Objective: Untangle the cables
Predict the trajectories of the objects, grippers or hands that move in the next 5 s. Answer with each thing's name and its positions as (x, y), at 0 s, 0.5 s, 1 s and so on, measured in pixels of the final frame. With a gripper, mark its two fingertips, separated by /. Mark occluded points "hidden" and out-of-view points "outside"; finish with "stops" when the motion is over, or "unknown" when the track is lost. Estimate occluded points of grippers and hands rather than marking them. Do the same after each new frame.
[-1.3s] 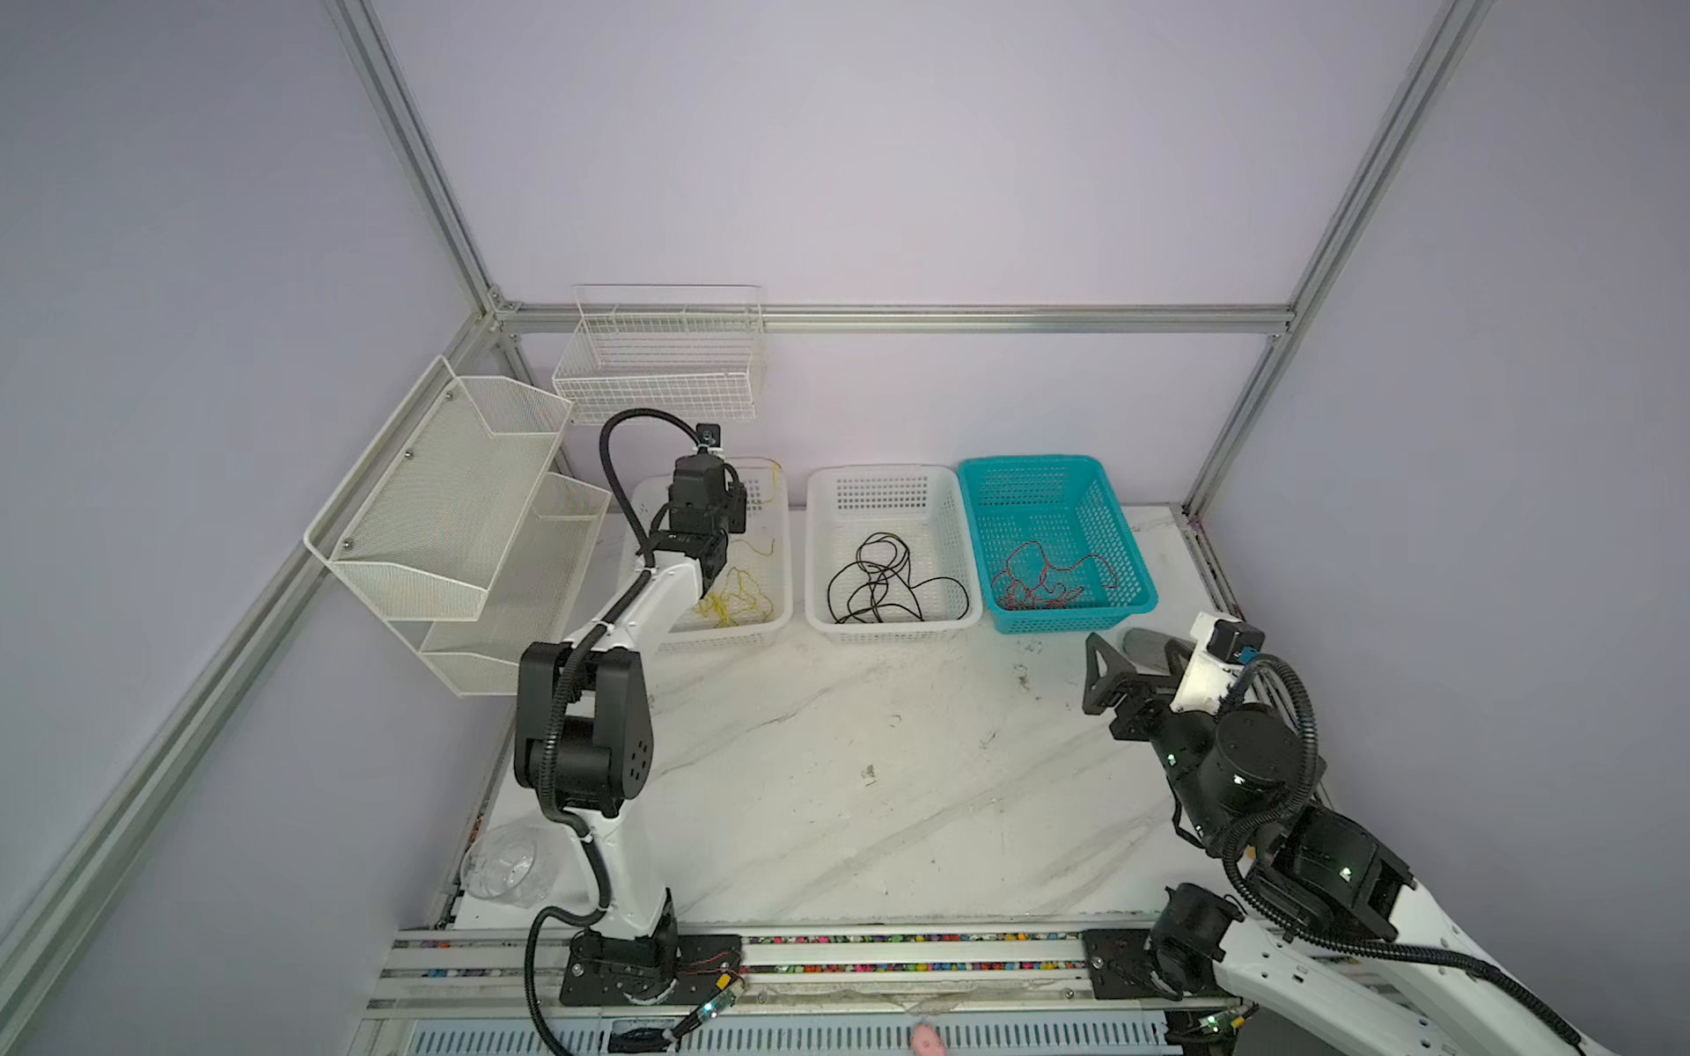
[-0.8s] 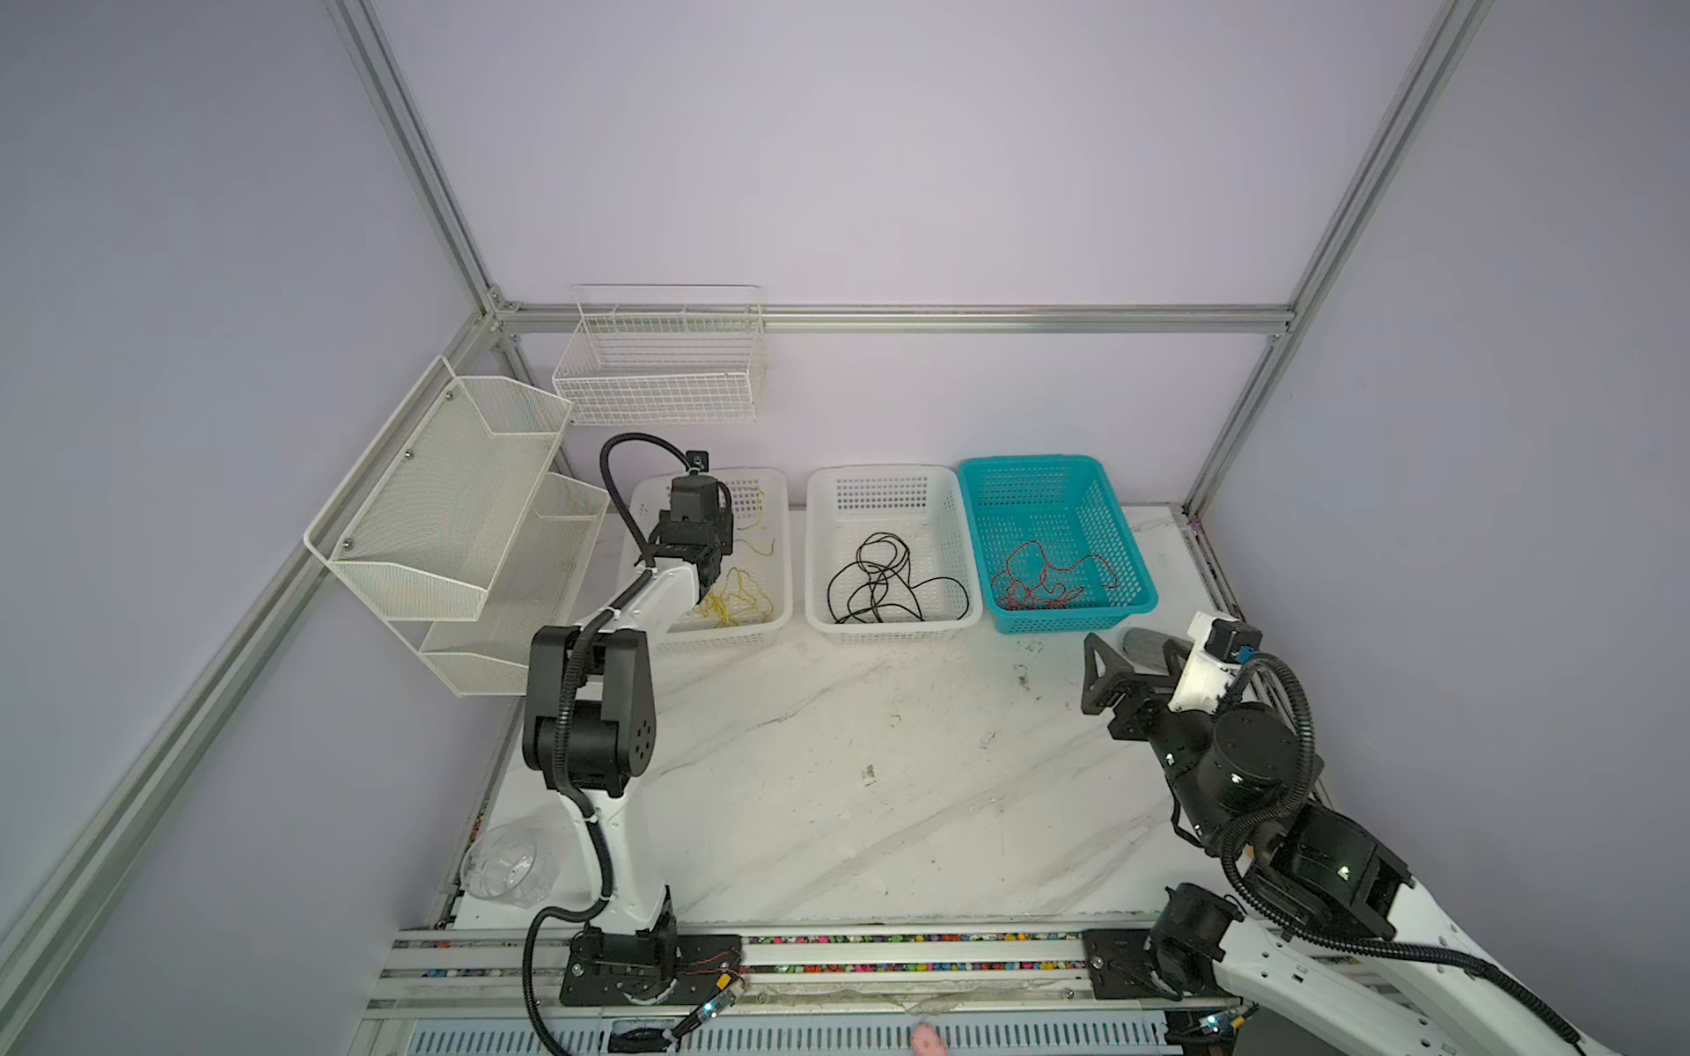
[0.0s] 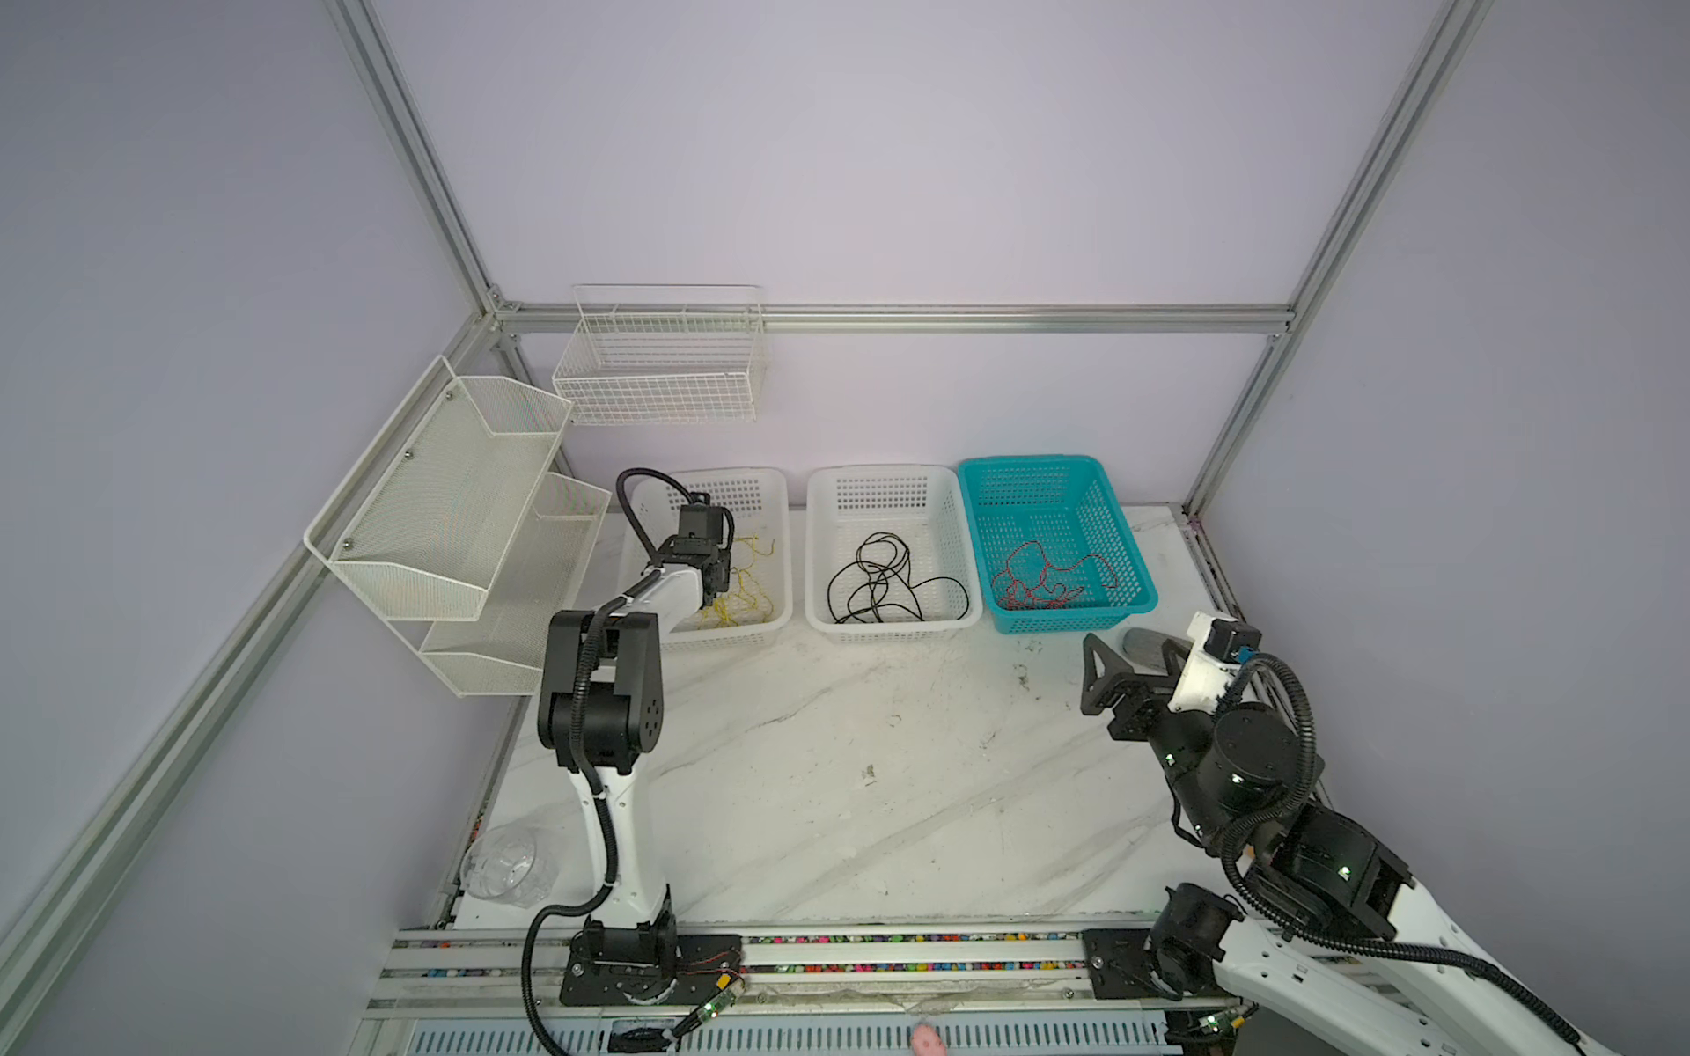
robot's left gripper: (690, 564)/(692, 564) (682, 567)/(694, 568) (664, 547)/(709, 544) (650, 510)/(710, 497) (637, 484)/(711, 466) (670, 542)/(749, 532) (670, 612)/(748, 606) (682, 656)/(757, 650) (692, 662)/(767, 662) (689, 666)/(764, 667) (687, 675)/(761, 682)
robot's right gripper: (1086, 638)/(1161, 643) (1085, 638)/(1159, 643) (1085, 638)/(1159, 643) (1085, 638)/(1159, 643) (1086, 639)/(1161, 644) (1100, 637)/(1170, 647) (1073, 629)/(1143, 642) (1106, 592)/(1178, 617) (1092, 574)/(1162, 589) (1089, 595)/(1153, 609) (1084, 596)/(1147, 609)

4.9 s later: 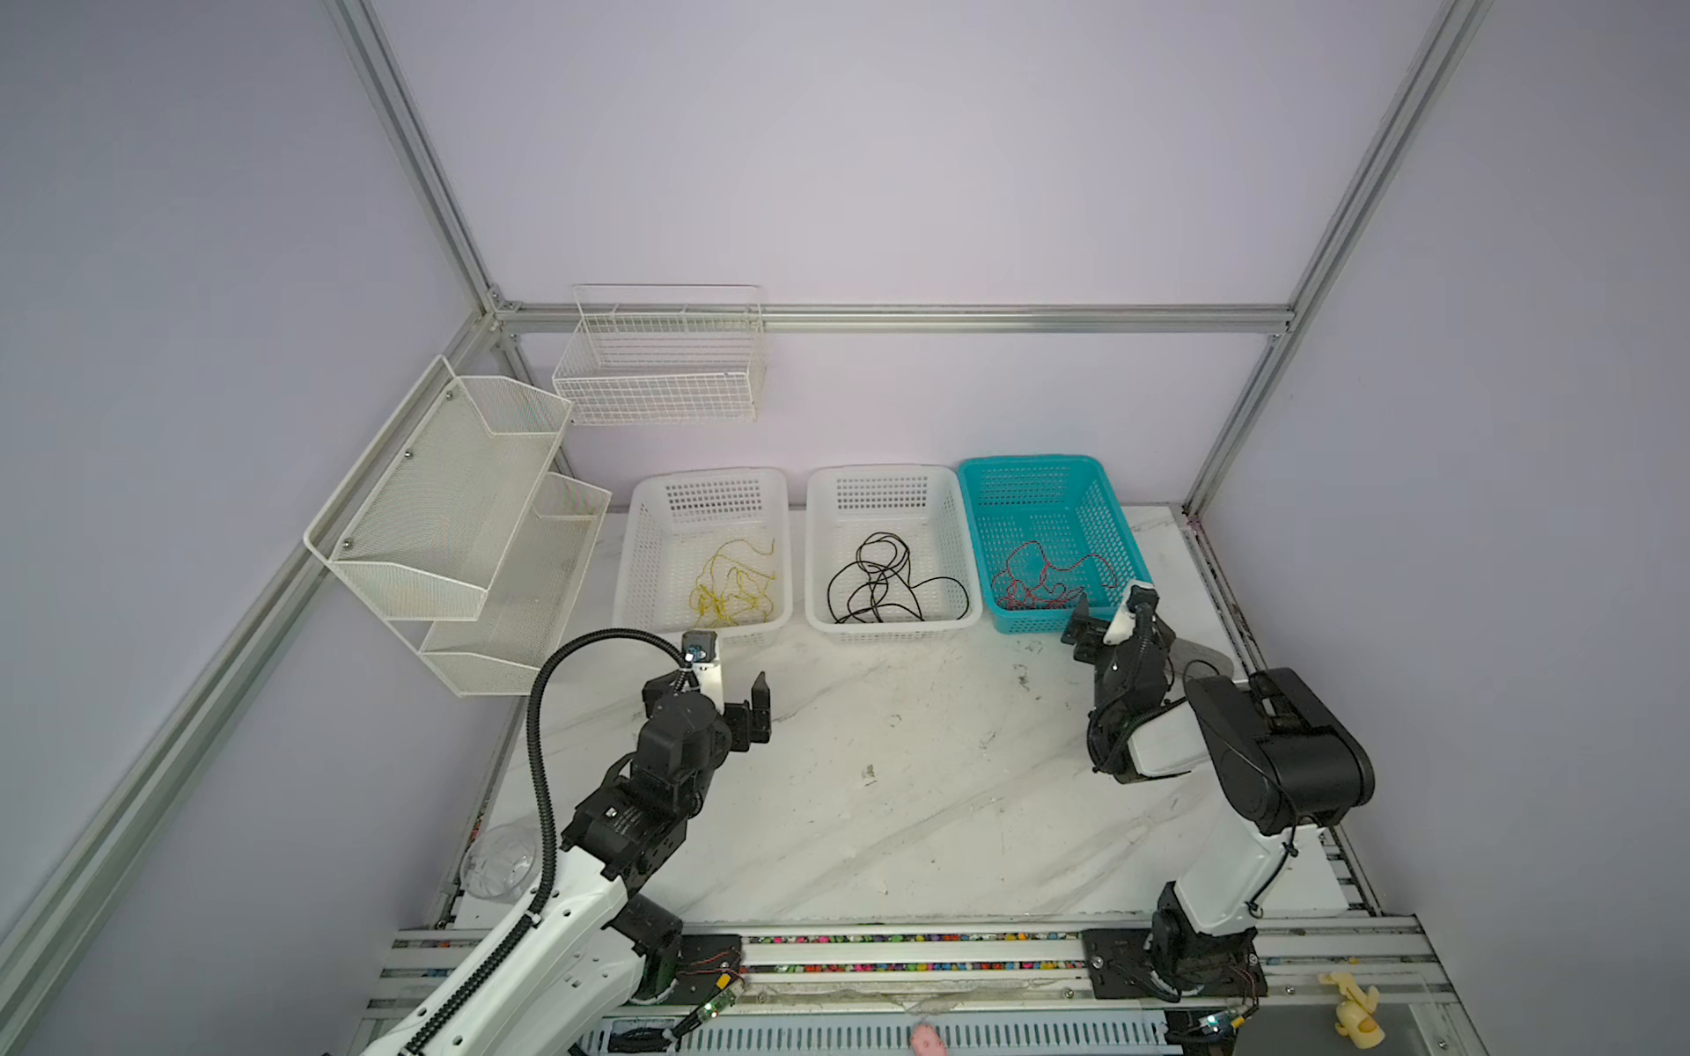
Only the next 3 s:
robot's left gripper: (688, 670)/(763, 676) (668, 669)/(741, 672) (639, 667)/(709, 663) stops

